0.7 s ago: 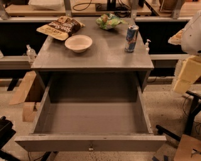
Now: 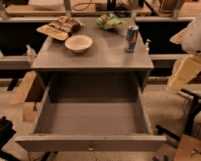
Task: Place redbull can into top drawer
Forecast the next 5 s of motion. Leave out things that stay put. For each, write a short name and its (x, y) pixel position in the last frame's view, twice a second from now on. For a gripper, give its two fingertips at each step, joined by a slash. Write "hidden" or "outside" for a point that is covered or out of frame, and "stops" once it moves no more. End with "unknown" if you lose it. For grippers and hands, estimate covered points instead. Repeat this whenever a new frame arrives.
Red Bull can: (132, 39) (132, 39) (132, 39) (132, 39) (132, 39) (132, 39) (132, 39) (132, 39) (132, 39) (130, 39) (128, 40)
robot gripper: (170, 92)/(170, 81) (164, 82)/(166, 75) (158, 73)/(161, 69) (147, 58)/(152, 54) (139, 46)/(145, 43) (130, 50)/(136, 46) (127, 47)/(133, 44) (126, 43)/(132, 40) (122, 40)/(130, 37) (118, 38)/(126, 33) (119, 37)/(127, 33)

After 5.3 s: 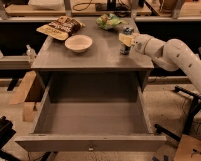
Red Bull can: (127, 40) (126, 37) (127, 34) (117, 48) (103, 63) (101, 67) (91, 81) (81, 91) (73, 93) (69, 97) (69, 97)
robot gripper: (120, 36)/(128, 33) (119, 33)/(128, 31) (119, 30)/(128, 27) (109, 46)/(119, 41) (95, 61)/(105, 55) (92, 65)/(102, 59) (83, 80)/(92, 74) (73, 91)/(82, 84) (65, 95)/(73, 86) (61, 99)/(70, 90) (61, 98)/(70, 89)

